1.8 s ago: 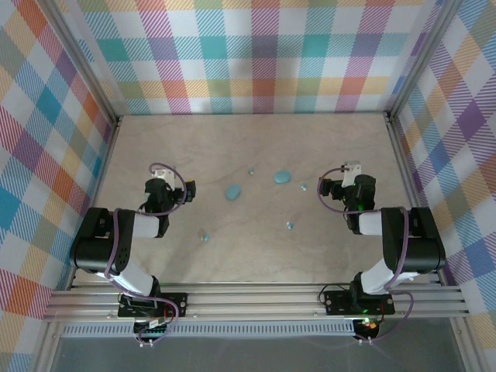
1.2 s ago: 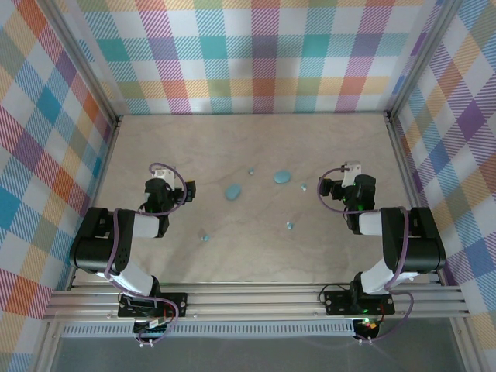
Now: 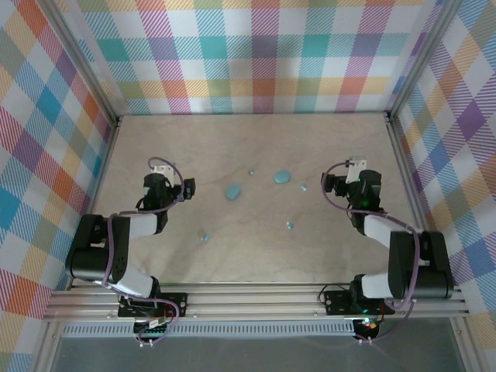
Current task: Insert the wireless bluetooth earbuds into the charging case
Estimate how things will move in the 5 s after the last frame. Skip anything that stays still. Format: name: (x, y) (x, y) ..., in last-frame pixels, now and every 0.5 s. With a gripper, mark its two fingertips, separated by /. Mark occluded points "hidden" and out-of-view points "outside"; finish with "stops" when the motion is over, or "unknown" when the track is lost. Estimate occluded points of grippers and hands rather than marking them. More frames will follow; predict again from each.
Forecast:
teal oval charging case: (233, 191) (233, 191) hidden hidden hidden (234, 191) (236, 190) hidden (308, 164) stops
robot's left gripper: (163, 179)/(188, 179) (181, 163)/(206, 168) (209, 193)/(229, 204) (218, 195)/(235, 204) (222, 192)/(236, 200) (227, 196)/(236, 202) (229, 196)/(235, 200) (241, 189)/(246, 194) (231, 187)/(239, 193) (200, 151)/(215, 155) (219, 158)/(233, 160)
robot's right gripper: (327, 172)/(353, 172) (308, 171)/(331, 173) (277, 185)/(299, 186) (276, 188)/(298, 191) (277, 185)/(297, 191) (279, 181)/(299, 189) (283, 176)/(299, 187) (264, 180)/(276, 190) (272, 165)/(289, 173) (294, 152)/(314, 159) (300, 160)/(316, 165)

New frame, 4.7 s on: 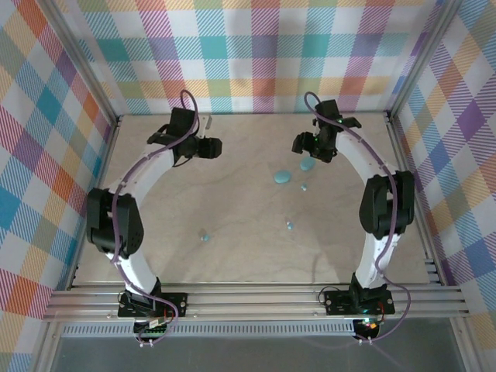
teal oval charging case: (282, 177) (282, 177) (282, 177) hidden (282, 177) (280, 180) (277, 184) (266, 192) (258, 192) (254, 200) (254, 203)
robot's left gripper: (204, 146)/(218, 148) (226, 159)/(238, 162) (223, 179)/(235, 183) (222, 178)/(234, 182) (222, 179)/(234, 183) (220, 179)/(233, 184) (226, 184)/(236, 192) (229, 188)/(237, 200) (229, 183)/(236, 199) (239, 196)/(244, 216) (245, 196)/(250, 218)
robot's right gripper: (298, 151)/(316, 157) (287, 161)/(303, 163) (271, 176)/(281, 162) (279, 186)/(282, 168) (284, 187)/(286, 170) (284, 188)/(285, 177) (281, 190)/(282, 181) (270, 200)/(271, 192) (260, 199)/(260, 190) (258, 207)/(257, 196) (260, 212)/(258, 201)

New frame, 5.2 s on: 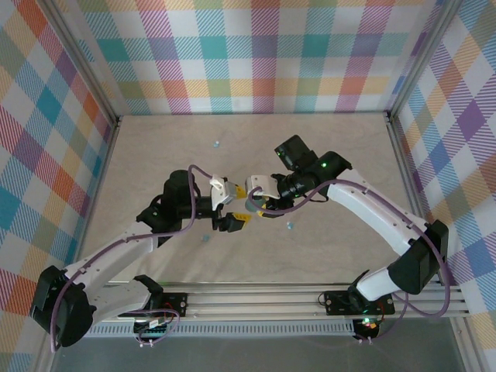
teal oval charging case: (254, 204) (254, 204) (255, 203) (253, 199) (250, 194) (250, 189) stops
robot's left gripper: (247, 197)/(251, 217) (250, 198)/(253, 214) (251, 204)/(253, 212) (250, 202)/(252, 210) (244, 197)/(246, 203) (244, 191)/(246, 197) stops
robot's right gripper: (260, 212)/(258, 201) (260, 213)/(258, 201) (260, 213)/(259, 201) (258, 216)/(257, 195) (262, 206)/(270, 182) (259, 193)/(268, 172) (257, 199)/(259, 176) (254, 190)/(255, 178) (253, 186)/(256, 167) (254, 197)/(256, 173) (251, 194)/(254, 172)

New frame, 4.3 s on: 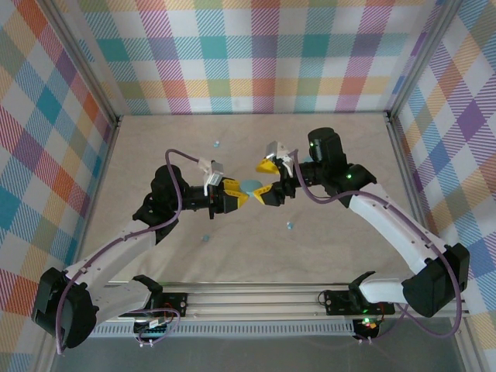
teal oval charging case: (250, 188) (250, 187) (249, 187) (249, 186) (247, 183) (245, 180) (243, 179) (243, 180) (243, 181) (242, 183) (241, 185)
robot's right gripper: (254, 193)/(257, 171) (251, 196)/(254, 174) (251, 190)/(255, 169) (251, 179)/(258, 160) (251, 177)/(260, 161) (261, 176)/(274, 167) (285, 185)/(301, 187) (292, 225)/(301, 228) (288, 229)/(296, 231) (286, 225)/(293, 225) (286, 226)/(292, 224)

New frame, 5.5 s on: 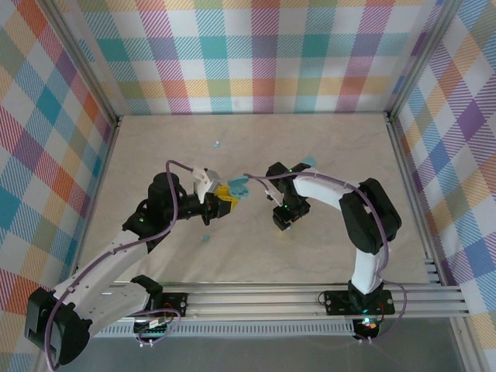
robot's right gripper: (284, 226)/(296, 218) (288, 225)/(296, 226) (285, 228)/(289, 230) (283, 234)/(286, 235) (289, 228)/(293, 229) (293, 222)/(296, 222) (297, 212)/(302, 212) (285, 220)/(292, 219) (285, 219)/(292, 218) (286, 221)/(291, 220) (284, 216)/(287, 216)

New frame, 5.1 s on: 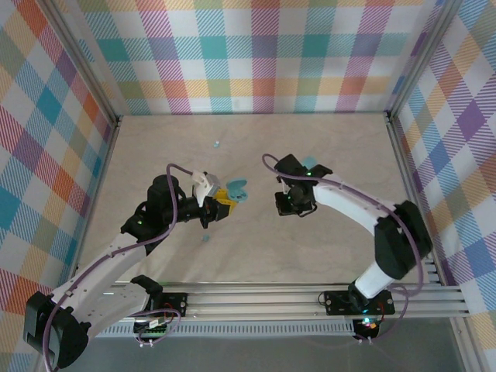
teal oval charging case: (237, 190) (241, 190) (245, 193) (247, 195) (247, 196) (247, 197) (247, 196) (247, 194) (247, 193) (244, 181) (241, 164)
robot's left gripper: (232, 197)/(235, 202) (236, 196)/(238, 201) (239, 199)/(241, 205) (241, 201)/(242, 207) (242, 202)/(243, 208) (242, 203)/(243, 209) (241, 202)/(242, 209) (241, 201)/(242, 207) (241, 200)/(242, 206) (241, 199)/(242, 205) (235, 198)/(236, 201)
robot's right gripper: (282, 211)/(286, 211) (275, 199)/(277, 198) (263, 196)/(264, 195) (256, 198)/(257, 197) (254, 201)/(254, 199) (253, 204)/(254, 202) (252, 205)/(255, 200) (251, 204)/(256, 197) (251, 202)/(257, 194) (252, 196)/(258, 188) (260, 181)/(267, 175)

